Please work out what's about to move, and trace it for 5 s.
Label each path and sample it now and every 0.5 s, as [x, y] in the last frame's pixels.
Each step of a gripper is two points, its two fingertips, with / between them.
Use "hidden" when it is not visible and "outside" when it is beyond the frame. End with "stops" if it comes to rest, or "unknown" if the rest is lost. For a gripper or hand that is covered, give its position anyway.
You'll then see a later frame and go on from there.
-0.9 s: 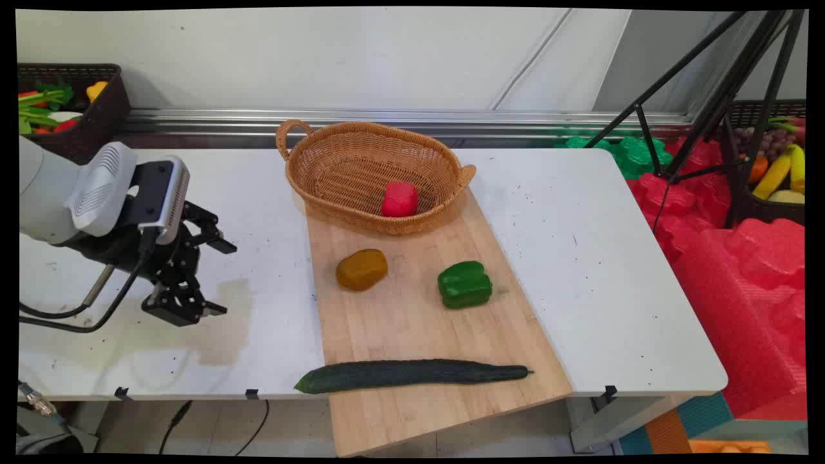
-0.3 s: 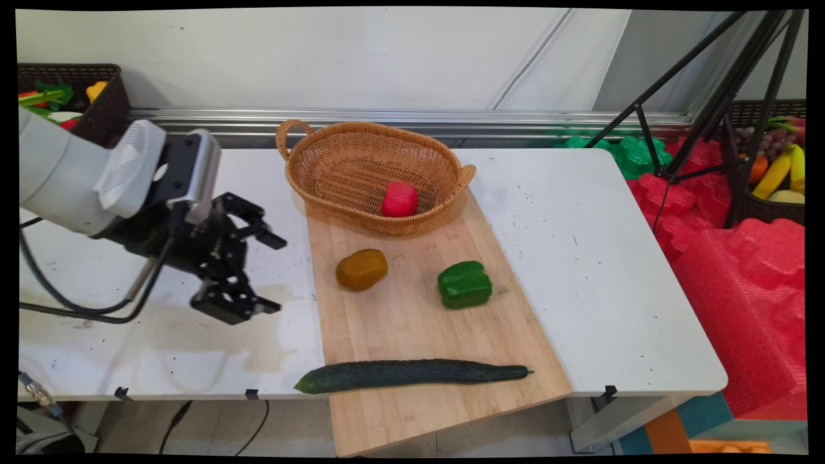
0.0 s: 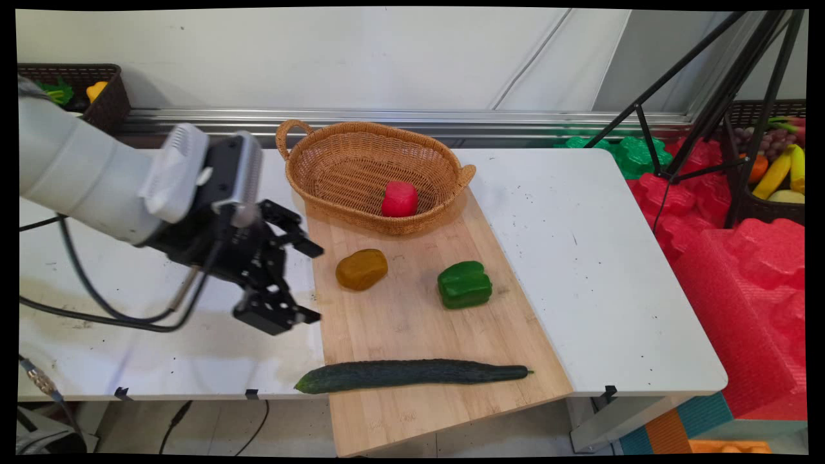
dark green cucumber: [407, 374] [407, 374] [407, 374] [407, 373] [407, 373] [408, 370] [410, 332] [410, 261] [386, 180] [359, 138] [356, 133]
black robot gripper: [322, 251]/[321, 317] [372, 273]/[376, 340] [406, 305]/[409, 374] [402, 323]/[403, 380] [397, 341]/[397, 386] [393, 356]/[392, 389] [395, 321]/[394, 349] [390, 252]/[389, 277] [365, 173]/[366, 196] [338, 131]/[343, 154] [336, 125]/[343, 147]

